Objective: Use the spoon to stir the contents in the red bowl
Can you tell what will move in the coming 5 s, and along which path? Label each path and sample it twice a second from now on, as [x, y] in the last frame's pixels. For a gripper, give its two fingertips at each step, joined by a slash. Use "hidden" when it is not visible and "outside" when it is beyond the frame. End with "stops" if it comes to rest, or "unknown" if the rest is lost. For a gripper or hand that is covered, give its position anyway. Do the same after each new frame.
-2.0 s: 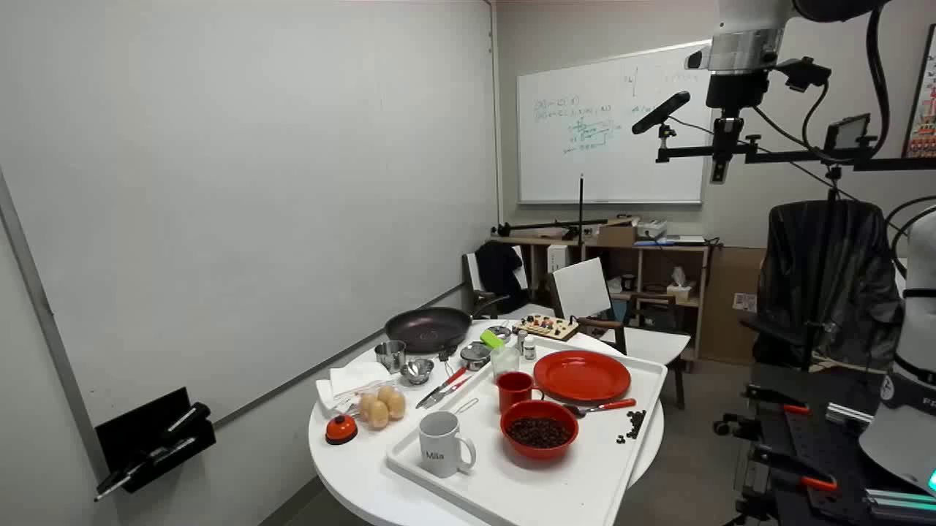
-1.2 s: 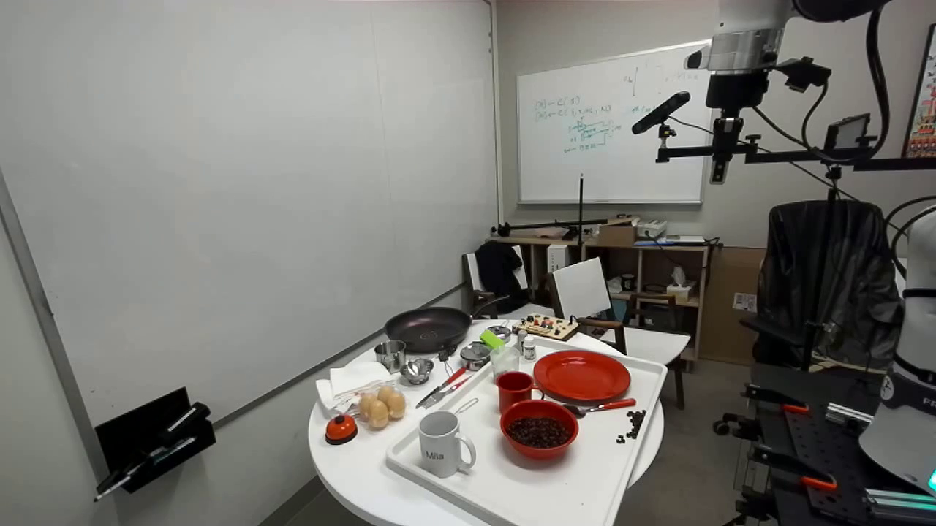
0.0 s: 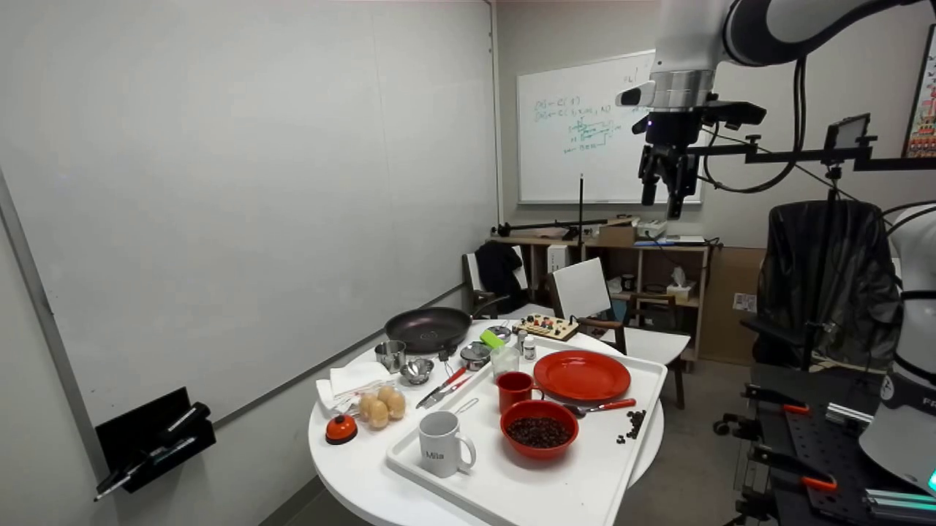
gripper: [645, 204]/[668, 219] [642, 209]/[666, 225] [637, 257]/[659, 275] [660, 295]/[681, 314] [670, 301]/[690, 320] [657, 312]/[670, 331] [643, 344]/[645, 364] [644, 359]/[645, 379] [629, 359]/[622, 380] [635, 373]/[621, 392] [643, 386]/[630, 405]

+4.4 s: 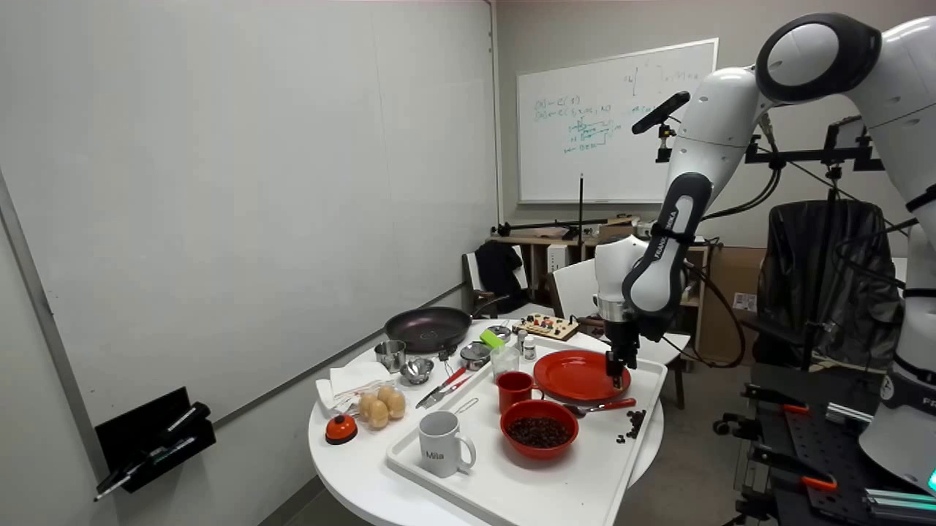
gripper: [630, 369]/[617, 388] [644, 385]/[630, 403] [639, 392]/[628, 412] [641, 401]/[633, 422] [642, 401]/[633, 421] [640, 393]/[630, 412] [630, 392]/[623, 406] [624, 397]/[622, 401] [624, 397]/[621, 403] [624, 389]/[618, 406] [615, 383]/[609, 403]

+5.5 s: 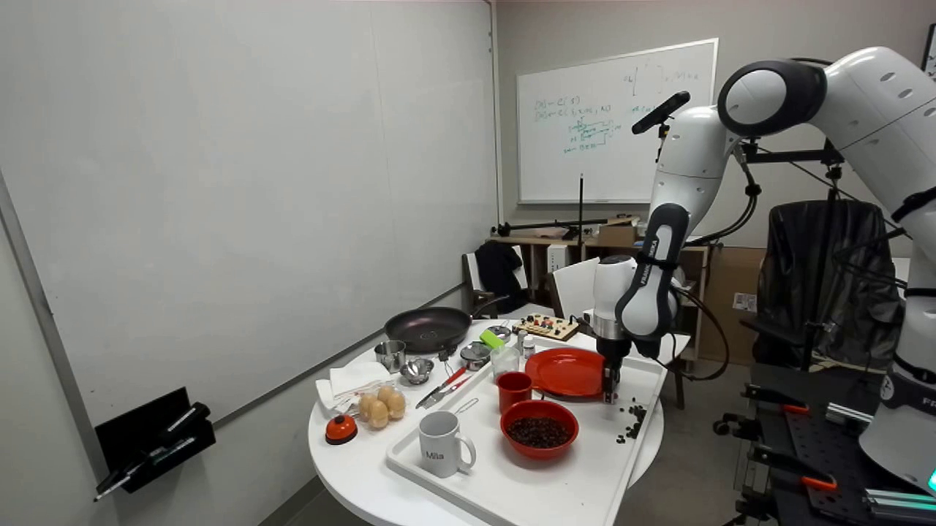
gripper: [613, 382]/[607, 402] [616, 386]/[611, 407] [617, 389]/[613, 409] [612, 390]/[608, 410] [608, 395]/[605, 407] [606, 400]/[605, 405] [603, 399]/[603, 404] [606, 393]/[606, 398] [612, 388]/[612, 392] [627, 378]/[627, 382] [624, 372]/[626, 377]

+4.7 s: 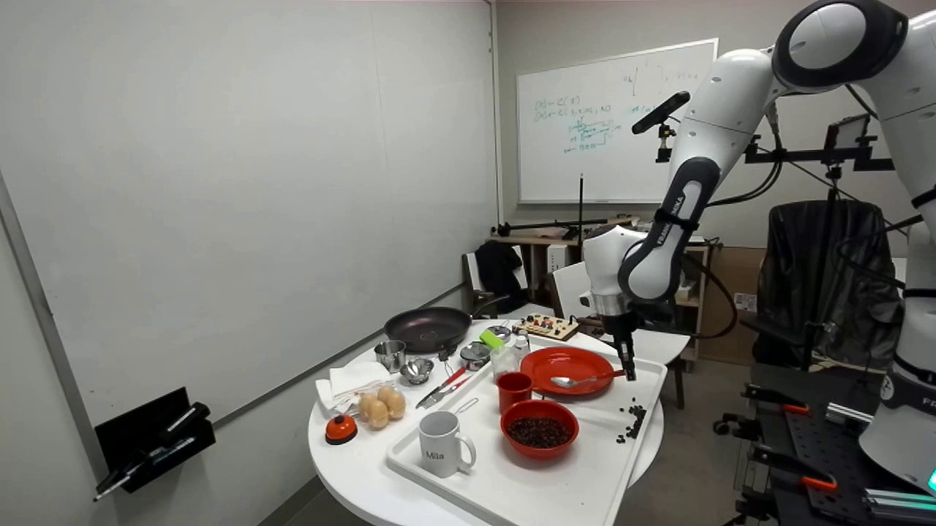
red-handled spoon: [591, 380] [589, 382] [587, 384] [577, 382] [561, 387] [551, 395] [547, 402] [546, 408] [550, 412] [556, 411] [564, 409]
gripper: [629, 374]/[630, 379] [620, 371]/[623, 376] [621, 363]/[627, 368] [604, 348]/[610, 353] [581, 350]/[587, 355] [579, 350]/[584, 355] [571, 358]/[576, 364] [571, 372]/[575, 378] [574, 375]/[578, 381] [581, 370]/[585, 376] [588, 369]/[592, 375]

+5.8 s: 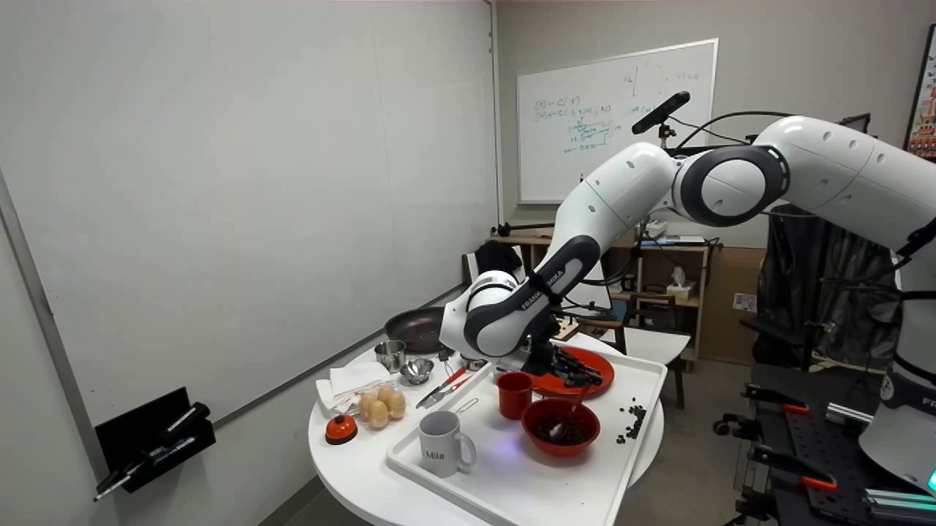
red-handled spoon: [573, 409] [562, 409] [550, 409] [558, 412] [565, 415] [556, 419] [565, 417] [576, 415] [582, 415] [577, 420] [580, 406]
gripper: [598, 374]/[601, 380] [572, 374]/[576, 380] [574, 371]/[577, 376] [586, 377]/[589, 382] [596, 382]/[598, 388] [585, 386]/[589, 391] [583, 378]/[586, 383] [602, 378]/[605, 382] [615, 384]/[618, 389] [605, 390]/[609, 395] [594, 379]/[597, 384]

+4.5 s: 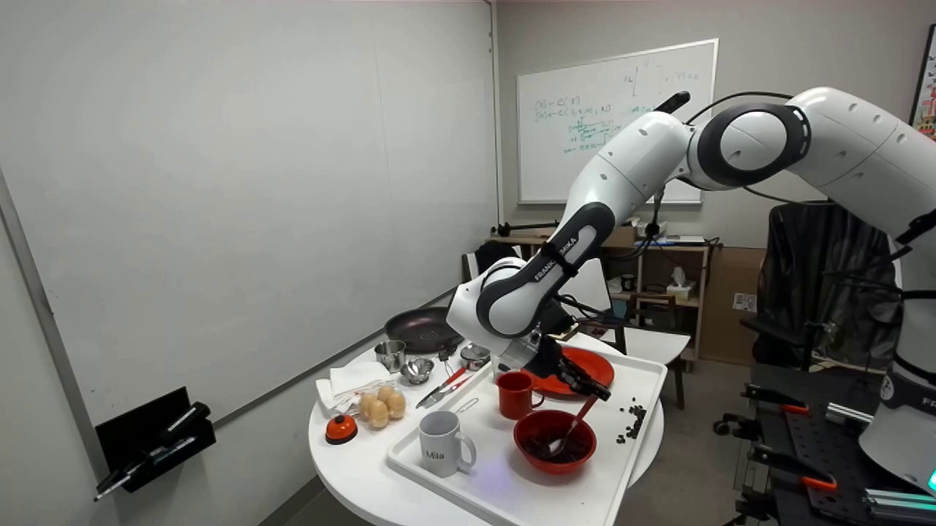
red-handled spoon: [576, 421] [581, 405] [586, 397] [592, 401] [598, 405] [593, 405] [586, 415] [578, 411] stops
gripper: [604, 390]/[607, 395] [595, 378]/[598, 382] [615, 354]/[618, 358] [611, 353]/[615, 356] [613, 354]/[618, 357] [605, 354]/[610, 358] [598, 366]/[603, 370] [589, 370]/[594, 374] [586, 359]/[590, 363] [593, 355]/[597, 359] [588, 362]/[592, 366]

